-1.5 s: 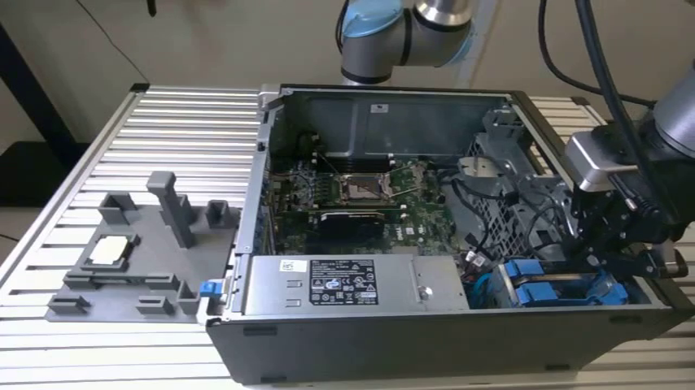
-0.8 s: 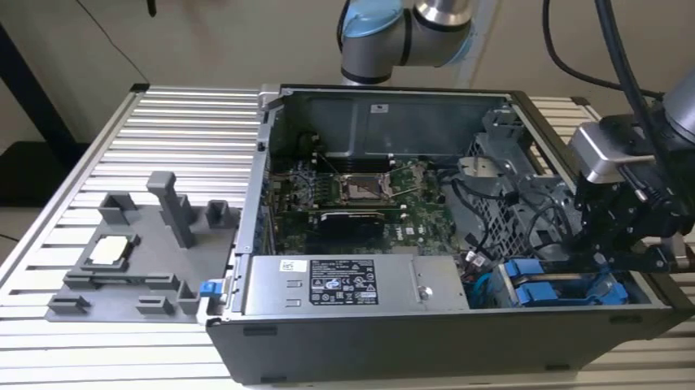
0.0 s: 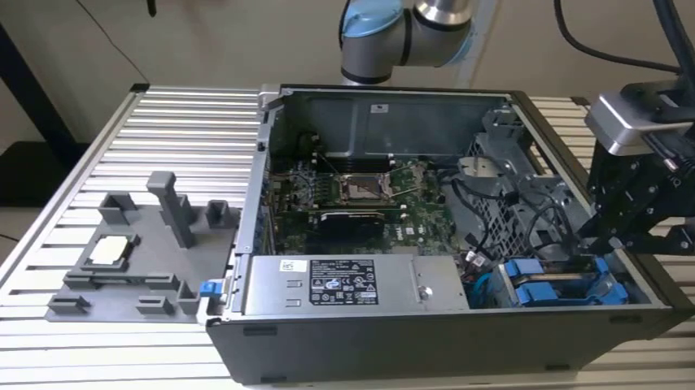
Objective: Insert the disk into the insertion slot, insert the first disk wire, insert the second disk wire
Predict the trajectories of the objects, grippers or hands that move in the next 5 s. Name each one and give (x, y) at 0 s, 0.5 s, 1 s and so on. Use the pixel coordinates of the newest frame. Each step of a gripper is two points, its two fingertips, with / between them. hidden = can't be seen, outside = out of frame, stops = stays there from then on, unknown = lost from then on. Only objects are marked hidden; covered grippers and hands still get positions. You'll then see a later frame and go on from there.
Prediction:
gripper: (591, 234)/(600, 248) (591, 233)/(601, 248) (591, 233)/(600, 248) (582, 230)/(590, 245) (572, 223)/(580, 237) (563, 213)/(571, 228) (557, 206)/(564, 220) (547, 193)/(553, 206) (539, 191)/(546, 204) (530, 191)/(537, 203) (521, 186)/(527, 197)

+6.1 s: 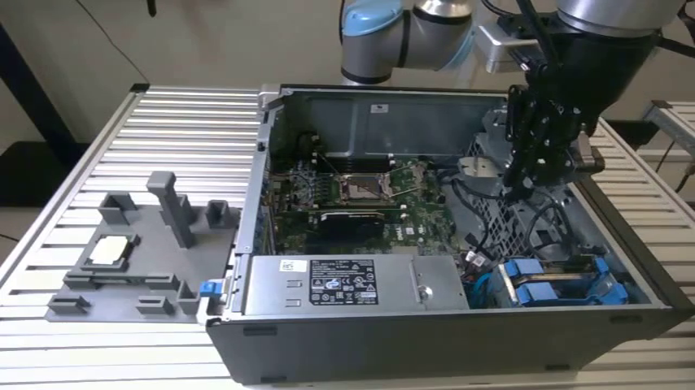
black disk data cable: (475, 203) (475, 203) (475, 203) (475, 202) (476, 201) (478, 200) (486, 202) (493, 204) (501, 206) (506, 208) (507, 209)
gripper: (512, 184)/(519, 195) (510, 187)/(516, 199) (503, 190)/(510, 201) (502, 192)/(509, 203) (503, 194)/(511, 205) (506, 198)/(509, 203) (509, 201)/(512, 205) (520, 210)/(523, 214) (532, 220)/(536, 224) (544, 229)/(547, 234) (545, 230)/(548, 235)

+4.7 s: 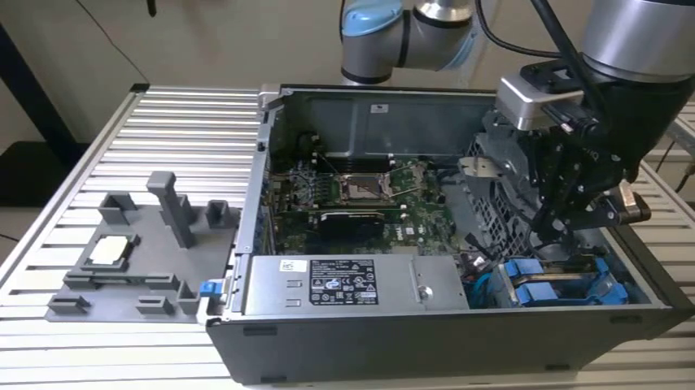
gripper: (545, 230)/(548, 235) (545, 230)/(548, 235) (545, 230)/(549, 235) (547, 231)/(551, 235) (550, 232)/(554, 236) (554, 235)/(557, 240) (556, 244)/(560, 248) (558, 251)/(562, 256) (560, 253)/(563, 258) (555, 245)/(558, 250) (552, 240)/(555, 245)

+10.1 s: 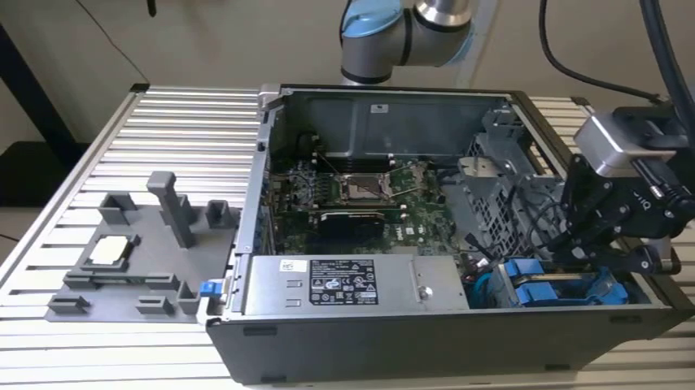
gripper: (559, 250)/(562, 255) (562, 252)/(565, 257) (561, 253)/(564, 258) (559, 256)/(562, 261) (558, 254)/(562, 263) (559, 249)/(566, 261) (567, 240)/(573, 252) (577, 227)/(584, 239) (583, 220)/(590, 233) (588, 216)/(595, 228) (600, 213)/(608, 225)

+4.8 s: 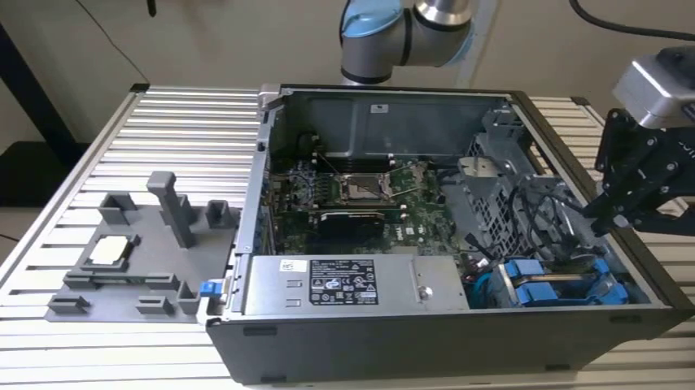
gripper: (594, 214)/(602, 226) (606, 211)/(614, 223) (608, 210)/(617, 221) (610, 209)/(619, 220) (607, 208)/(617, 219) (606, 211)/(616, 222) (608, 218)/(619, 228) (603, 218)/(615, 228) (598, 215)/(609, 225) (595, 212)/(610, 224) (591, 207)/(609, 222)

